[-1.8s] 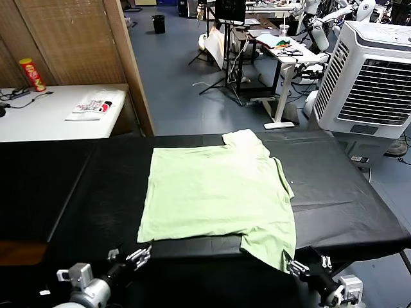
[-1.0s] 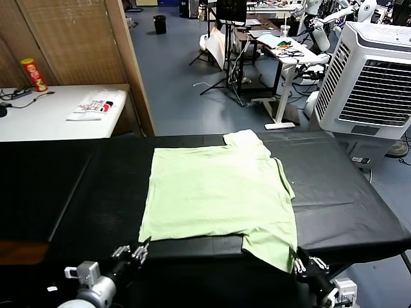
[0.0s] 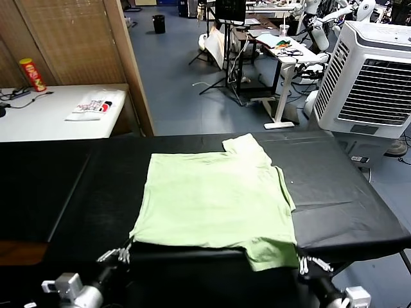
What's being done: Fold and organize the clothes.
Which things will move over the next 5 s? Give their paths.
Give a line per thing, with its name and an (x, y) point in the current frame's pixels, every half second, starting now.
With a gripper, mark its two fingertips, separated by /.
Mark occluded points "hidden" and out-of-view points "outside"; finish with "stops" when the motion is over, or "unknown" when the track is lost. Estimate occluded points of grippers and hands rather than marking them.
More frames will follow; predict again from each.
light green polo shirt: (220, 203) (219, 188) (215, 183) (214, 181) (214, 181) (214, 182) (209, 191) (206, 203) (205, 208) stops
robot's left gripper: (134, 236)/(136, 236) (137, 206)/(139, 206) (134, 199)/(136, 199) (124, 202)/(143, 201) (129, 215)/(151, 213) (141, 215)/(143, 215) (127, 220)/(129, 220) (123, 246)/(125, 246) (107, 236)/(134, 238) (127, 179)/(150, 178) (133, 179)/(154, 177)
robot's right gripper: (298, 231)/(296, 231) (293, 196)/(291, 196) (278, 182)/(275, 182) (293, 189)/(271, 194) (288, 207)/(273, 210) (280, 211)/(278, 212) (286, 224)/(283, 225) (288, 235)/(278, 239) (303, 208)/(276, 215) (290, 161)/(268, 163) (270, 157)/(251, 160)

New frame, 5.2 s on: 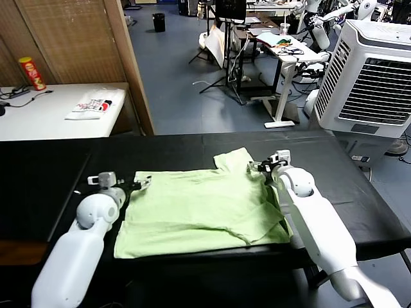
light green polo shirt: (205, 208) (205, 208) (205, 208) (205, 207) (205, 213) (205, 220) (204, 223) (204, 224) (204, 224) (203, 223) (199, 219)
robot's left gripper: (133, 179)/(153, 177) (134, 175)/(151, 173) (144, 175)/(145, 175) (139, 174)/(141, 174) (132, 184)/(134, 184) (130, 202)/(132, 202) (127, 214)/(130, 214) (115, 207)/(140, 209) (123, 210)/(145, 208) (130, 206)/(138, 205) (127, 198)/(131, 198)
robot's right gripper: (267, 158)/(248, 160) (256, 160)/(245, 162) (252, 159)/(251, 159) (257, 153)/(255, 153) (269, 175)/(267, 175) (274, 200)/(272, 201) (279, 211)/(272, 214) (300, 185)/(275, 191) (278, 184)/(257, 188) (267, 188)/(262, 189) (262, 190)/(257, 191)

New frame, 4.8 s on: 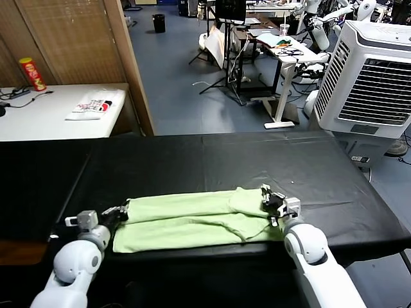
light green polo shirt: (200, 219) (197, 219) (197, 219) (198, 219) (198, 219) (153, 217) (131, 215) (145, 214) (159, 213) stops
robot's left gripper: (130, 202)/(132, 202) (112, 197)/(130, 194) (115, 211)/(136, 207) (115, 223)/(137, 218) (124, 222)/(133, 220) (97, 216)/(100, 216) (67, 201)/(70, 201) (136, 200)/(138, 199) (170, 199)/(172, 199) (177, 201)/(180, 201) (164, 201)/(187, 197)
robot's right gripper: (263, 189)/(261, 189) (275, 187)/(256, 191) (278, 184)/(255, 190) (275, 184)/(252, 190) (272, 185)/(250, 192) (276, 185)/(253, 191) (277, 189)/(254, 194) (280, 193)/(257, 197) (277, 193)/(253, 198) (274, 195)/(250, 200) (250, 190)/(228, 198)

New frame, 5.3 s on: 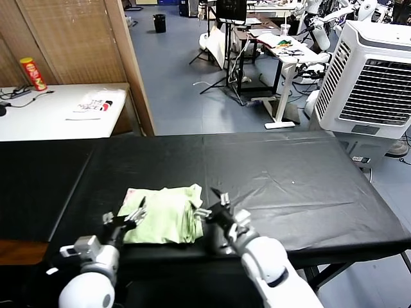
light green polo shirt: (159, 216) (159, 216) (159, 216) (156, 215) (131, 213) (83, 206) (69, 197) (106, 205) (125, 213) (137, 213) (157, 213)
robot's left gripper: (130, 200)/(155, 196) (112, 208)/(136, 202) (114, 212)/(133, 203) (124, 211)/(129, 208) (105, 206)/(107, 205) (49, 193)/(52, 193) (44, 174)/(48, 174) (122, 184)/(127, 184) (150, 189)/(179, 193) (120, 182)/(151, 185) (111, 180)/(143, 183)
robot's right gripper: (215, 189)/(193, 200) (211, 193)/(191, 207) (216, 185)/(194, 197) (224, 183)/(201, 194) (232, 184)/(209, 194) (237, 187)/(213, 196) (239, 189)/(215, 198) (243, 191)/(219, 201) (225, 201)/(202, 209) (178, 217)/(156, 223) (171, 219)/(169, 219)

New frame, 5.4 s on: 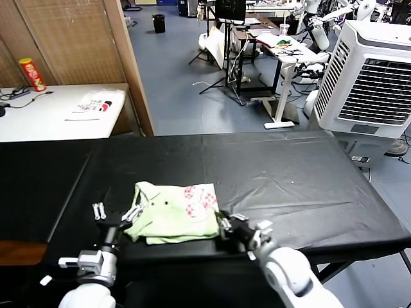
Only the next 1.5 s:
robot's left gripper: (111, 188)/(142, 190) (112, 195)/(141, 196) (105, 217)/(134, 217) (89, 253)/(119, 250)
robot's right gripper: (206, 212)/(204, 213) (254, 200)/(232, 210) (292, 220)/(263, 227) (303, 249)/(273, 251)

